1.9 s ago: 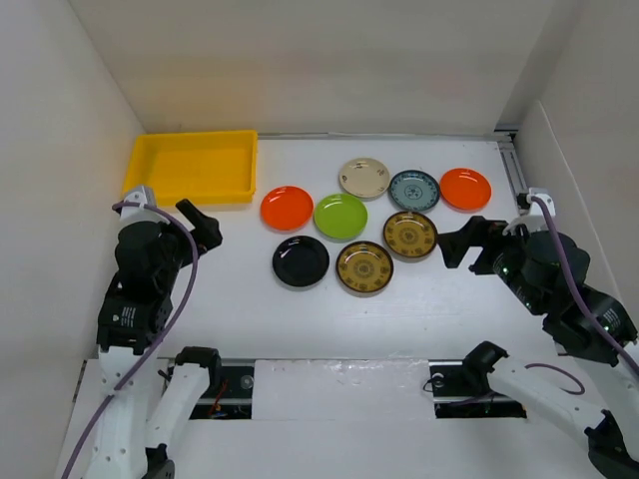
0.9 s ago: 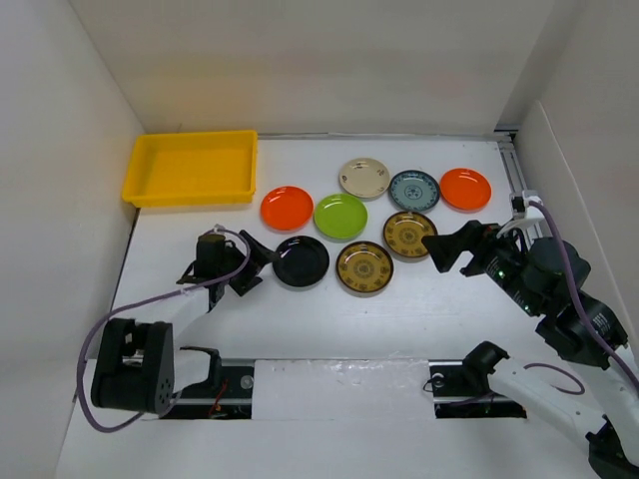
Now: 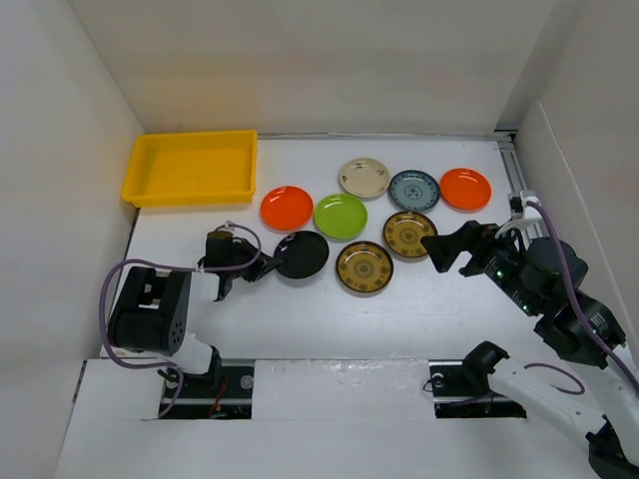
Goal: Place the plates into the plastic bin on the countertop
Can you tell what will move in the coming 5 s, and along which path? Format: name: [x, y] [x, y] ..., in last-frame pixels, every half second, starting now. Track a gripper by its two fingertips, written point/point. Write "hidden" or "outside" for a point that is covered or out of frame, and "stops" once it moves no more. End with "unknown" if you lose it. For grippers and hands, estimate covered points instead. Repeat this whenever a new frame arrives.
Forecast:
black plate: [302, 254] [265, 185] [230, 147] [226, 154] hidden [227, 161] [227, 161] [227, 161] hidden [227, 161] [227, 161]
orange plate: [287, 208] [287, 208] [287, 208] [287, 208] [287, 208] [287, 208] [288, 206] [293, 197] [282, 151] [239, 151] [227, 158]
robot's left gripper: [277, 263]/[277, 262] [249, 213]/[250, 212] [199, 136]/[200, 135] [210, 162]/[211, 159] [208, 171]/[226, 143] [260, 265]/[284, 242] [274, 230]/[288, 206] [281, 226]/[282, 224] [274, 183]/[275, 182] [220, 163]/[221, 162] [208, 166]/[214, 152]
robot's right gripper: [424, 236]/[456, 233] [421, 235]/[454, 232] [411, 237]/[441, 232] [408, 242]/[438, 234] [406, 247]/[433, 239] [403, 251]/[431, 243] [402, 253]/[429, 245] [407, 253]/[435, 245] [410, 253]/[437, 246] stops

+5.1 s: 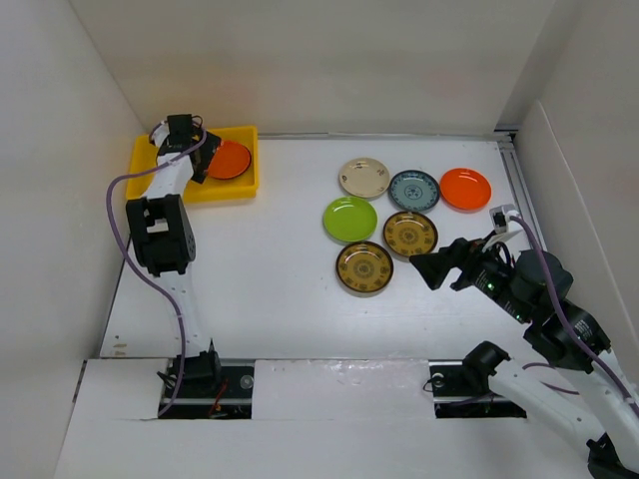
green plate: [349, 220] [349, 220] [349, 220] [349, 220] [346, 216] [272, 166] [224, 160] stops
brown patterned plate: [364, 266] [364, 266] [364, 266] [364, 266] [364, 266] [364, 266] [364, 266] [364, 266] [364, 266] [364, 265] [340, 243]
robot's left gripper: [207, 172]/[218, 146] [258, 180]/[283, 159] [301, 227]/[324, 214] [322, 216]/[333, 211] [327, 217]/[328, 216] [245, 148]/[246, 147] [202, 171]/[206, 164] [219, 174]/[242, 148] [313, 254]/[341, 247] [334, 259]/[341, 258] [328, 257]/[329, 257]

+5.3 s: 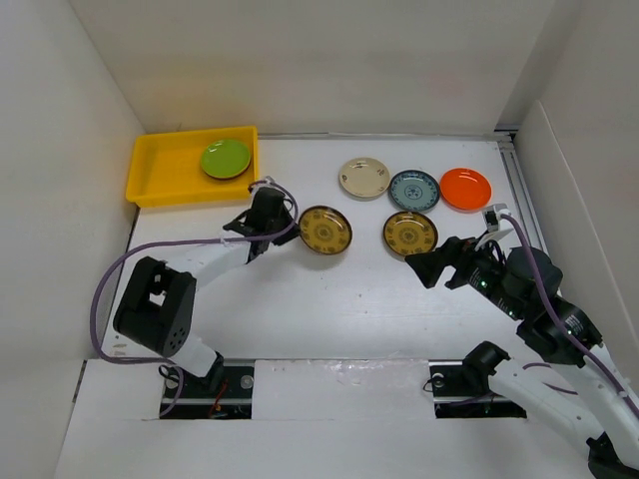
brown patterned plate: [324, 230] [260, 170] [225, 147] [225, 158] [225, 158] [225, 158] [225, 158] [225, 158] [225, 158] hidden hidden
brown patterned plate: [410, 235] [410, 235] [410, 235] [410, 235] [410, 235] [407, 236] [343, 205] [240, 154] [225, 158] stops
robot's left gripper: [298, 230]/[299, 229] [212, 164]/[212, 163] [204, 166]/[211, 151] [282, 161]/[306, 142] [375, 249]/[402, 244] [388, 238]/[394, 236] [344, 219]/[345, 218] [209, 163]/[210, 162] [200, 175]/[219, 150] [315, 190]/[339, 176] [333, 180]/[349, 170]
robot's right gripper: [407, 255]/[436, 249] [405, 257]/[434, 251] [404, 261]/[432, 254] [407, 256]/[436, 251] [427, 254]/[454, 249] [429, 257]/[456, 252] [430, 257]/[457, 252] [421, 256]/[449, 252] [420, 257]/[449, 252] [410, 254]/[439, 250] [410, 268]/[436, 264]

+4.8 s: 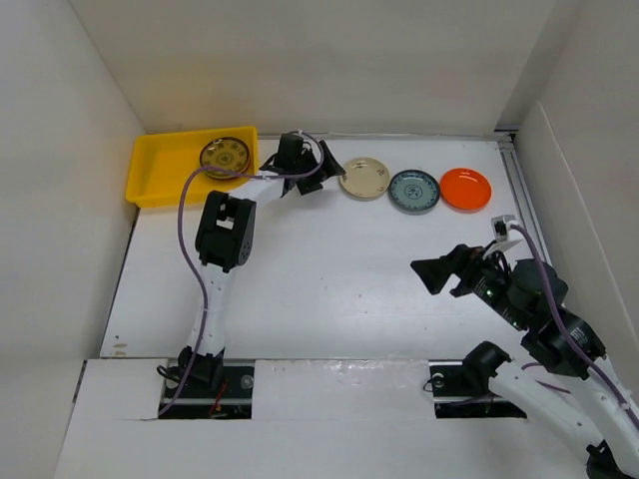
cream plate: [364, 178] [368, 176] [323, 146] [218, 143] [223, 155] stops
blue patterned plate: [413, 191] [417, 192] [417, 192] [417, 192] [417, 192] [417, 192] [417, 192] [417, 192] [417, 191] [413, 188] [373, 175]
robot's left gripper: [323, 186]/[345, 172] [347, 180]/[348, 179] [299, 152]/[301, 151] [189, 151]/[189, 149] [194, 170]/[210, 144] [325, 160]/[351, 147] [376, 203]/[399, 192] [392, 199]/[404, 192] [393, 196]/[395, 194] [391, 193]/[392, 192] [352, 187]/[353, 186]
robot's right gripper: [413, 261]/[440, 257] [410, 269]/[436, 265] [411, 269]/[437, 264] [412, 266]/[439, 260] [409, 268]/[435, 261] [415, 261]/[442, 257] [425, 267]/[449, 261] [434, 272]/[456, 266] [442, 277]/[463, 270] [445, 283]/[466, 274] [445, 284]/[465, 276]

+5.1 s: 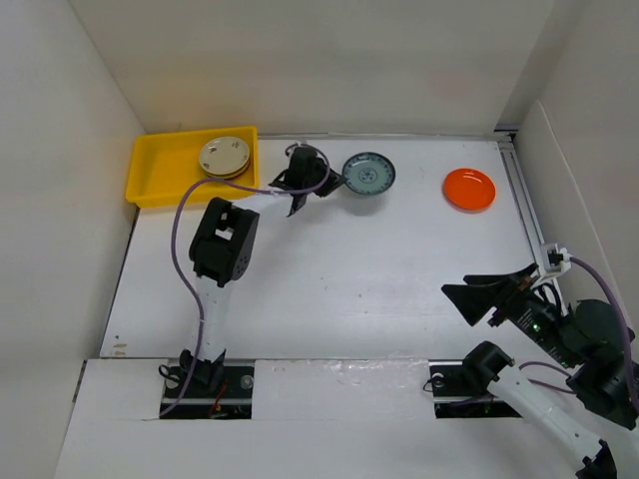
blue patterned plate: [368, 174] [249, 129] [218, 142] hidden hidden [224, 154] stops
orange plate: [469, 189] [469, 189] [469, 189] [469, 189] [469, 189] [469, 188] [466, 184] [462, 180] [457, 179] [426, 181] [385, 186]
robot's left gripper: [343, 178]/[344, 177] [230, 144]/[230, 143] [199, 156]/[200, 154] [197, 159]/[210, 128] [258, 173]/[283, 155] [273, 213]/[301, 202] [273, 213]/[300, 202] [271, 214]/[299, 202] [270, 216]/[299, 204] [273, 216]/[301, 204] [301, 214]/[325, 203]
robot's right gripper: [444, 284]/[465, 276] [425, 271]/[448, 266] [395, 215]/[421, 219] [442, 187]/[462, 206] [473, 210]/[483, 237] [477, 193]/[481, 215] [477, 199]/[478, 204] [477, 194]/[478, 200] [479, 192]/[479, 194] [468, 195]/[468, 195] [411, 196]/[411, 196]

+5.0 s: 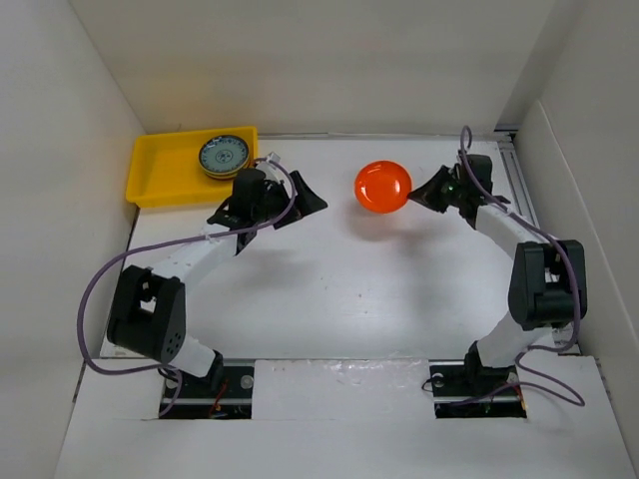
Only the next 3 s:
orange plate: [382, 187] [348, 204] [338, 211] [289, 185] [235, 156] [222, 151] [223, 152]
robot's left gripper: [301, 214]/[326, 203] [310, 212]/[332, 203] [325, 199]/[326, 199] [237, 170]/[238, 169] [207, 150]/[209, 148] [194, 159]/[209, 131] [195, 175]/[217, 148]
robot's right gripper: [411, 196]/[411, 196] [377, 208]/[377, 208] [364, 215]/[367, 216] [362, 220]/[384, 229] [360, 249]/[382, 256] [356, 243]/[378, 246] [378, 239]/[408, 236]

